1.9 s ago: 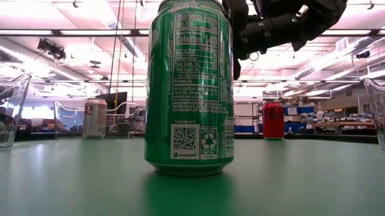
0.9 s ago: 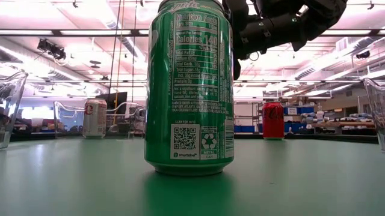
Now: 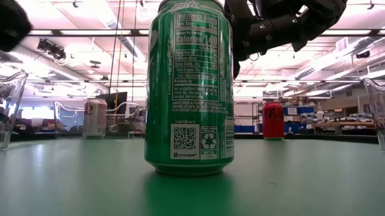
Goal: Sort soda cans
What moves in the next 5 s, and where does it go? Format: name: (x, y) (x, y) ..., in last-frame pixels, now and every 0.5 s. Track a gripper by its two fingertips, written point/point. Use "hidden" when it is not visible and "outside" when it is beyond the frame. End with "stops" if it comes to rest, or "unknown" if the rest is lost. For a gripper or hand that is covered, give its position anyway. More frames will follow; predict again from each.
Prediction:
robot's left gripper: (25, 22)/outside (88, 28)/(87, 27) (131, 38)/(131, 38) (169, 55)/(169, 55) (193, 79)/(195, 78) (185, 92)/(192, 90) (186, 103)/(195, 100) (192, 105)/(200, 103) (190, 109)/(199, 106) (188, 113)/(197, 110) (184, 111)/(193, 108)
robot's right gripper: (190, 53)/(192, 61) (196, 69)/(198, 73) (215, 81)/(217, 84) (227, 47)/(222, 60) (239, 54)/(233, 65) (239, 54)/(232, 65) (239, 54)/(232, 65) (228, 77)/(231, 80) (224, 90)/(227, 91) (223, 86)/(227, 89) (219, 102)/(220, 102)

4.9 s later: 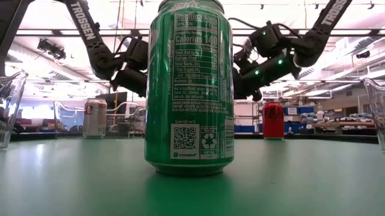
robot's left gripper: (185, 109)/(194, 106) (187, 119)/(197, 118) (192, 114)/(201, 112) (195, 119)/(202, 116) (195, 127)/(199, 125) (205, 126)/(208, 119) (204, 124)/(206, 117) (202, 125)/(204, 120) (202, 135)/(205, 131) (200, 145)/(201, 146) (200, 111)/(202, 110)
robot's right gripper: (218, 98)/(219, 99) (213, 121)/(213, 121) (205, 122)/(205, 122) (202, 122)/(202, 122) (200, 118)/(200, 119) (215, 91)/(219, 95) (239, 118)/(242, 120) (228, 128)/(229, 128) (225, 125)/(225, 126) (225, 124)/(225, 125) (230, 89)/(230, 90)

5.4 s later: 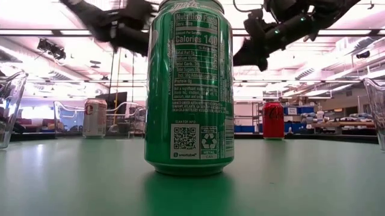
silver Diet Coke can: hidden hidden hidden (142, 66) (124, 80) (122, 93) (124, 104) (126, 110) (129, 116) stops
robot's left gripper: (193, 65)/(198, 60) (179, 55)/(181, 47) (176, 63)/(179, 56) (144, 63)/(154, 61) (123, 83)/(137, 81) (119, 96)/(135, 95) (121, 105)/(137, 103) (124, 106)/(139, 104) (127, 103)/(144, 102) (130, 98)/(147, 96) (137, 75)/(152, 71)
robot's right gripper: (226, 64)/(226, 64) (185, 45)/(185, 45) (176, 39)/(176, 39) (179, 46)/(179, 46) (180, 48)/(180, 48) (180, 50)/(180, 50) (180, 50)/(180, 50) (180, 50)/(180, 50) (181, 51)/(181, 51) (181, 50)/(181, 51) (186, 34)/(186, 35)

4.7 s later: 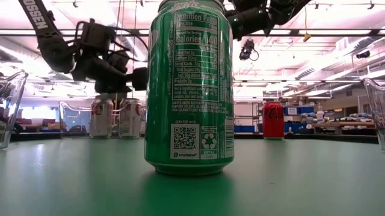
robot's left gripper: (132, 90)/(148, 88) (143, 66)/(156, 61) (160, 54)/(164, 47) (159, 45)/(158, 35) (158, 50)/(156, 40) (157, 54)/(155, 46) (157, 56)/(155, 47) (156, 59)/(154, 51) stops
robot's right gripper: (182, 44)/(182, 45) (189, 33)/(189, 35) (194, 8)/(194, 16) outside outside outside outside/(186, 25) outside/(193, 51) (186, 2)/(193, 53) outside/(191, 59) outside/(193, 67)

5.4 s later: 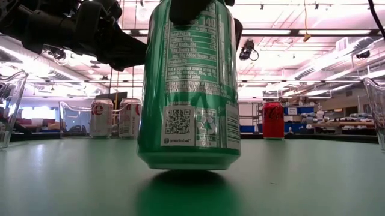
green Sprite can: (190, 78) (237, 33) (295, 6) (369, 6) hidden hidden hidden hidden hidden hidden hidden
robot's left gripper: (156, 60)/(153, 52) (156, 60)/(153, 53) (155, 63)/(153, 56) (155, 63)/(153, 56) (155, 63)/(153, 56) (155, 63)/(153, 56) (155, 63)/(153, 56) (160, 60)/(162, 56) (137, 64)/(138, 65) (103, 83)/(103, 83) (101, 85)/(99, 86)
robot's right gripper: (189, 27)/(196, 76) outside/(223, 23) outside outside outside outside outside outside (335, 5)/(339, 15) (250, 49)/(250, 50) (238, 67)/(237, 69)

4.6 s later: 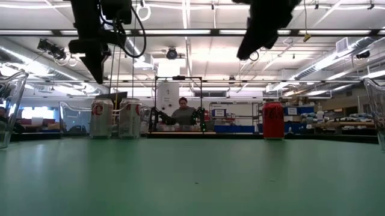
silver Diet Coke can: (130, 118) (130, 118) (130, 118) (129, 118) (126, 117) (124, 113) (113, 113) (109, 116) stops
silver Diet Coke can: (101, 118) (101, 118) (101, 118) (100, 118) (95, 117) (91, 112) (93, 110) (93, 112) (92, 118) stops
clear plastic bin: (105, 120) (105, 120) (105, 120) (104, 120) (99, 119) (96, 115) (91, 115) (88, 116) stops
robot's left gripper: (101, 83)/(101, 83) (105, 86)/(102, 88) (105, 102)/(101, 104) (101, 115)/(97, 118) (97, 118)/(97, 118) (109, 111)/(109, 111) (124, 110)/(124, 110) (122, 111)/(122, 111) (122, 118)/(126, 118) (127, 105)/(135, 104) (123, 73)/(125, 71)
robot's right gripper: (242, 54)/(241, 55) (238, 67)/(237, 69) (238, 69)/(236, 71) (238, 69)/(236, 71) (239, 70)/(237, 72) (244, 73)/(242, 75) (247, 75)/(244, 76) (245, 74)/(242, 75) (250, 86)/(247, 86) (249, 85)/(245, 85) (257, 89)/(254, 90)

